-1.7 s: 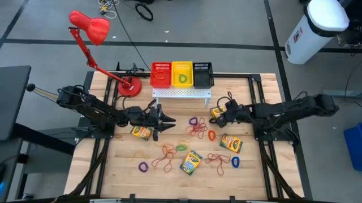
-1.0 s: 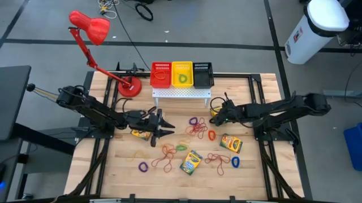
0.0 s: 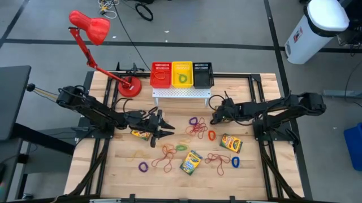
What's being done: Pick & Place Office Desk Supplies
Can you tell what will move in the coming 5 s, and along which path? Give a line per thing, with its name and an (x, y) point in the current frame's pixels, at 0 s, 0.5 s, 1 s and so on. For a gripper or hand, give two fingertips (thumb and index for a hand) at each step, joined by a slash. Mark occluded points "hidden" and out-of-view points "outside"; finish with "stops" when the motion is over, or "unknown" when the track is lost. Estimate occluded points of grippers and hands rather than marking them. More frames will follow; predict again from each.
robot's left gripper: (175, 129)/(174, 133) (175, 129)/(174, 134) (174, 131)/(173, 136) (174, 130)/(174, 135) (174, 131)/(174, 135) (174, 131)/(174, 135) (175, 127)/(176, 132) (182, 121)/(183, 125) stops
robot's right gripper: (215, 114)/(227, 111) (219, 115)/(232, 112) (216, 114)/(229, 112) (218, 115)/(230, 111) (219, 113)/(232, 109) (212, 115)/(223, 111) (212, 122)/(218, 115) (225, 120)/(225, 119) (224, 121)/(225, 121) (224, 116)/(226, 115) (219, 114)/(222, 111)

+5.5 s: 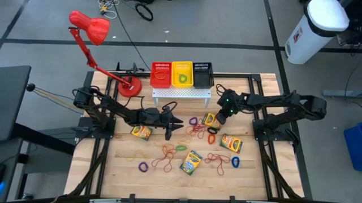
robot's left gripper: (183, 122)/(184, 126) (183, 122)/(184, 126) (183, 122)/(184, 126) (183, 122)/(184, 126) (183, 121)/(184, 125) (193, 120)/(194, 123) (201, 120)/(202, 123) (200, 118)/(202, 121) (201, 118)/(202, 120) (198, 116)/(199, 119) (198, 116)/(200, 118)
robot's right gripper: (216, 116)/(216, 116) (214, 115)/(215, 113) (212, 119)/(214, 116) (213, 117)/(213, 117) (211, 117)/(211, 117) (212, 120)/(213, 118) (212, 119)/(213, 118) (222, 125)/(222, 124) (219, 125)/(219, 125) stops

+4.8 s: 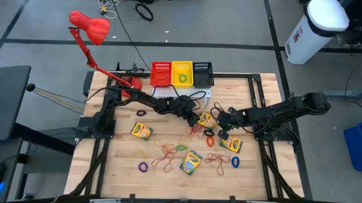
robot's left gripper: (198, 116)/(200, 118) (198, 115)/(200, 117) (197, 116)/(199, 118) (196, 116)/(198, 119) (198, 118)/(199, 121) (196, 117)/(198, 120) (197, 118)/(199, 122) (197, 119)/(199, 123) (199, 119)/(201, 123) (201, 121)/(202, 124) (204, 120)/(205, 123)

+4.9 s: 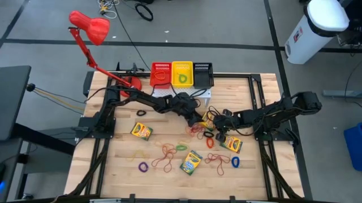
robot's left gripper: (203, 120)/(204, 123) (206, 120)/(206, 124) (207, 120)/(207, 123) (207, 120)/(207, 123) (206, 119)/(206, 125) (206, 121)/(205, 128) (200, 127)/(200, 128) (181, 127)/(181, 128) (177, 130)/(177, 131) stops
robot's right gripper: (214, 127)/(214, 126) (214, 126)/(214, 126) (207, 124)/(207, 123) (208, 125)/(208, 123) (209, 127)/(211, 122) (210, 127)/(212, 122) (214, 125)/(215, 125) (217, 119)/(218, 118) (212, 121)/(208, 112) (210, 121)/(203, 114) (211, 124)/(208, 119)

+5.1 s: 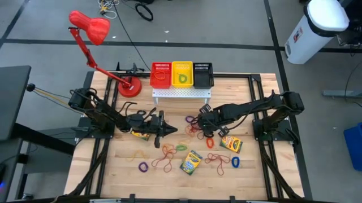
yellow crayon box: hidden hidden (206, 113) (209, 115) (212, 117) stops
robot's left gripper: (177, 130)/(177, 130) (177, 130)/(177, 130) (177, 130)/(177, 131) (177, 130)/(177, 131) (177, 130)/(177, 131) (177, 130)/(177, 131) (177, 127)/(177, 127) (165, 118)/(166, 118) stops
robot's right gripper: (211, 123)/(208, 120) (213, 123)/(211, 119) (213, 116)/(213, 112) (215, 118)/(215, 114) (213, 118)/(213, 112) (213, 116)/(214, 106) (219, 113)/(221, 106) (216, 107)/(216, 107) (217, 107)/(217, 105) (215, 115)/(218, 109) (216, 120)/(217, 111)

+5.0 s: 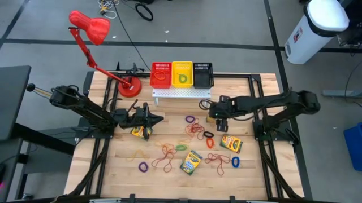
yellow crayon box: (214, 117) (214, 117) (210, 104) (205, 81) (203, 65) (204, 67) stops
black camera: hidden hidden hidden hidden (226, 196) (222, 192) (219, 190) (218, 190) (218, 189) (221, 195) (225, 201)
human hand: outside outside outside outside (234, 201)/(236, 196) (229, 195)/(233, 188) (227, 192)/(230, 186) (225, 191)/(229, 184) (223, 189)/(228, 181) outside outside
robot's right gripper: (216, 120)/(217, 111) (214, 119)/(215, 114) (210, 117)/(211, 113) (209, 74)/(210, 70) (205, 66)/(205, 61) (206, 65)/(206, 61) (204, 67)/(204, 63) (204, 67)/(204, 62) (202, 65)/(203, 58) (200, 59)/(201, 50) (199, 67)/(200, 66)

